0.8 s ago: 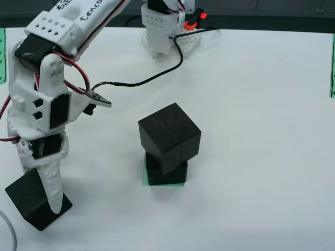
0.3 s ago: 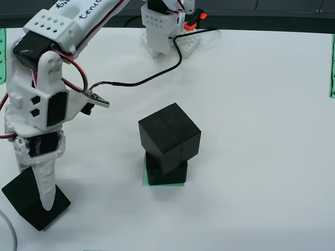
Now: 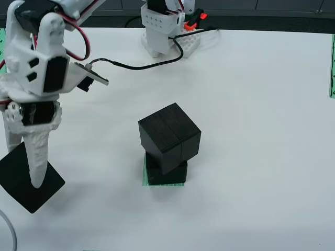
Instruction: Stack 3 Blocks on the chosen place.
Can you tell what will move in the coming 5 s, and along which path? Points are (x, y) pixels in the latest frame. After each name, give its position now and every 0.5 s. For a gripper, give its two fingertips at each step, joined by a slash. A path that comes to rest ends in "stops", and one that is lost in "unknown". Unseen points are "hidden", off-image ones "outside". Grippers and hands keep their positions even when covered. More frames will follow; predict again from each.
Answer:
black block: (29, 177) (86, 84) (123, 88) (153, 93) (155, 101) (159, 102) (166, 100) (166, 103) (164, 104) (161, 103) (157, 102)
white gripper: (16, 164)/(37, 187) (60, 64)/(128, 73) (96, 71)/(164, 75) (122, 78)/(187, 81) (125, 88)/(189, 88) (131, 92)/(193, 90) (138, 91)/(199, 91) (138, 95)/(198, 96) (136, 96)/(196, 97) (133, 95)/(194, 96) (129, 95)/(189, 97)

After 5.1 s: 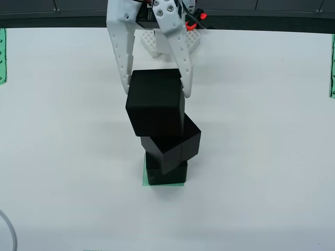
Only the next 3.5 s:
white gripper: (128, 95)/(187, 97) (125, 94)/(191, 95) (122, 93)/(191, 94) (129, 32)/(161, 30) outside (159, 71)/(159, 77) (163, 72)/(163, 80) (166, 74)/(167, 83)

